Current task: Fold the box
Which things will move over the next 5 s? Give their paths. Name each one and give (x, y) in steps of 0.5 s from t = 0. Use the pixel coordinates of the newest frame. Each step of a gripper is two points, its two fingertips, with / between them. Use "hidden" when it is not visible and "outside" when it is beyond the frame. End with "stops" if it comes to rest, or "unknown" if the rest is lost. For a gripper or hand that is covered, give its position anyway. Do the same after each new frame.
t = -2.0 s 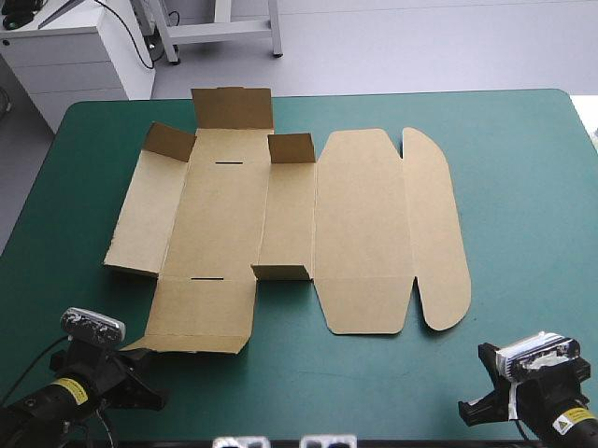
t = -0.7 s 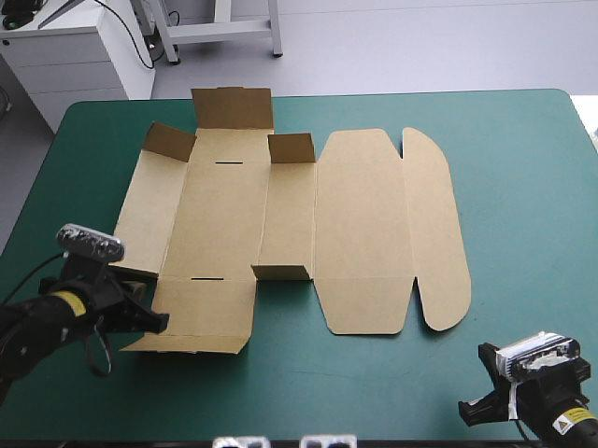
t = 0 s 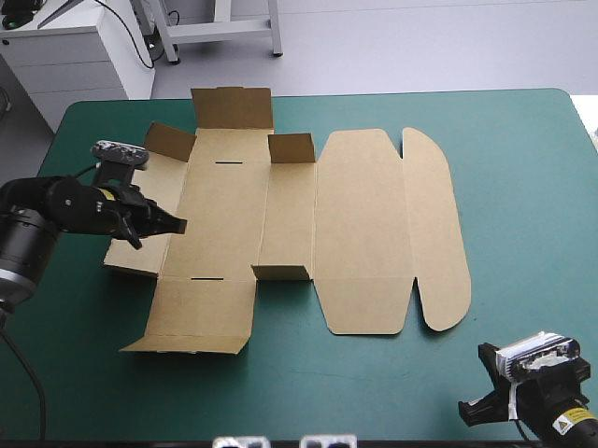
brown cardboard box: (291, 226) (291, 226) (291, 226) (291, 226) (291, 226) (295, 225) (308, 213) (323, 222) (335, 252) (335, 279) (324, 295)
left gripper: (159, 216)/(159, 220) (95, 216)/(93, 220) (103, 214)/(89, 225) (125, 218)/(103, 235) (158, 221)/(141, 231) (164, 223)/(157, 227) (179, 191)/(176, 193) (218, 160)/(215, 160) (265, 150)/(263, 148) (288, 155)/(287, 150) (286, 168)/(285, 163)

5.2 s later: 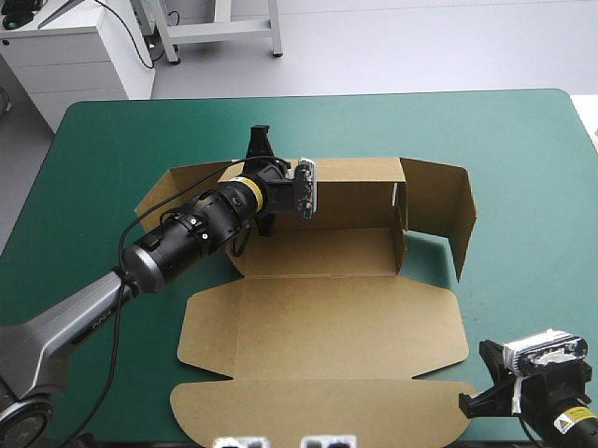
brown cardboard box: (320, 300) (317, 300) (313, 300) (308, 300) (309, 300) (309, 300) (306, 300) (299, 302) (291, 302) (289, 301) (295, 301)
left gripper: (285, 173)/(284, 168) (289, 174)/(289, 169) (283, 170)/(283, 166) (279, 169)/(279, 164) (280, 169)/(280, 164) (280, 168)/(280, 163) (280, 168)/(280, 163) (280, 168)/(280, 163) (275, 166)/(275, 162) stops
right gripper: (481, 348)/(486, 343) (482, 337)/(486, 331) (473, 287)/(476, 280) (461, 188)/(462, 182) (435, 133)/(435, 128) (413, 136)/(412, 132) (408, 164)/(407, 159) (399, 196)/(398, 191) (373, 217)/(372, 212) (339, 223)/(339, 218) (342, 219)/(343, 214)

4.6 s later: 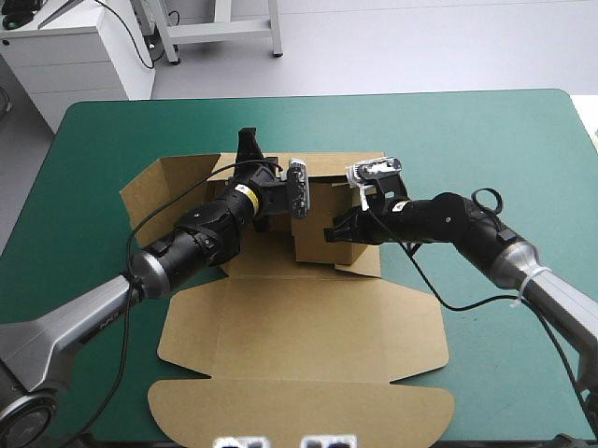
brown cardboard box: (289, 301) (296, 300) (303, 299) (309, 298) (313, 296) (319, 299) (320, 299) (319, 299) (317, 300) (315, 301) (311, 302)
left gripper: (274, 166)/(274, 161) (274, 166)/(274, 161) (274, 166)/(274, 161) (274, 166)/(274, 162) (275, 167)/(275, 162) (286, 167)/(286, 162) stops
right gripper: (334, 224)/(334, 218) (344, 219)/(345, 213) (354, 213)/(356, 208) (377, 206)/(380, 201) (440, 191)/(446, 186) (450, 174)/(454, 169) (435, 141)/(437, 137) (411, 120)/(412, 116) (413, 142)/(413, 137) (414, 163)/(414, 158) (406, 194)/(407, 189)

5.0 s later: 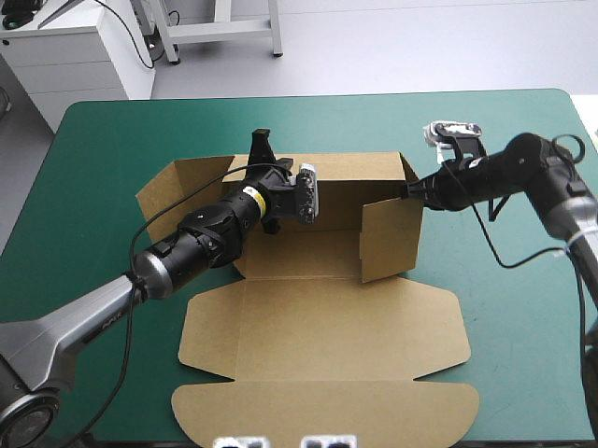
brown cardboard box: (311, 302) (309, 304) (304, 306) (297, 307) (303, 305) (311, 301) stops
right gripper: (406, 193)/(406, 188) (404, 215)/(409, 209) (396, 235)/(410, 224) (384, 243)/(409, 227) (377, 238)/(405, 221) (369, 230)/(399, 213) (376, 243)/(405, 225) (382, 256)/(410, 237) (397, 245)/(422, 228) (421, 211)/(437, 199) (432, 194)/(446, 185)

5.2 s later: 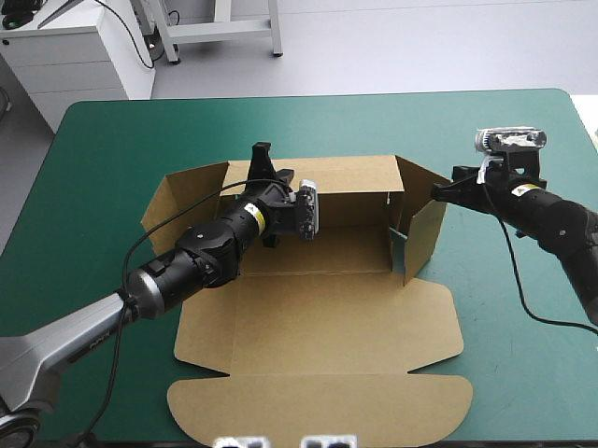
brown cardboard box: (310, 299) (310, 299) (308, 299) (307, 300) (306, 301) (306, 301) (309, 301) (322, 301) (326, 310) stops
left gripper: (290, 175)/(290, 171) (290, 175)/(290, 171) (289, 175)/(289, 171) (289, 175)/(289, 171) (289, 175)/(289, 171) (290, 175)/(290, 171) (289, 175)/(289, 171) (296, 184)/(296, 177) (332, 227)/(332, 209) (325, 243)/(328, 222) (264, 219)/(266, 205)
right gripper: (432, 194)/(446, 185) (425, 169)/(437, 162) (413, 208)/(425, 197) (401, 228)/(417, 215) (389, 234)/(411, 221) (370, 240)/(398, 223) (368, 235)/(392, 219) (386, 220)/(394, 214) (381, 221)/(388, 215) stops

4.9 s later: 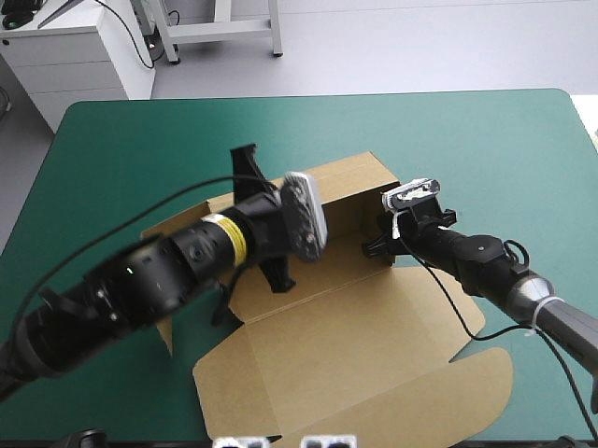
brown cardboard box: (328, 314) (328, 314) (328, 311) (325, 322) (348, 313) (349, 309) (350, 306) (349, 308) (347, 310) (358, 271) (361, 259)
left gripper: (292, 231)/(293, 216) (146, 169)/(149, 163) (103, 170)/(107, 163) (105, 169)/(110, 162) (107, 168)/(111, 162) (108, 169)/(113, 162) (110, 171)/(114, 165) (112, 181)/(117, 176) (114, 191)/(119, 186) (102, 202)/(105, 197) (144, 207)/(148, 201)
right gripper: (378, 221)/(386, 216) (378, 221)/(386, 216) (380, 214)/(386, 208) (378, 227)/(385, 220) (414, 225)/(420, 221) (407, 221)/(413, 218) (401, 219)/(407, 217) (399, 224)/(405, 222) (398, 229)/(403, 226) (431, 197)/(437, 194) (444, 185)/(450, 182)

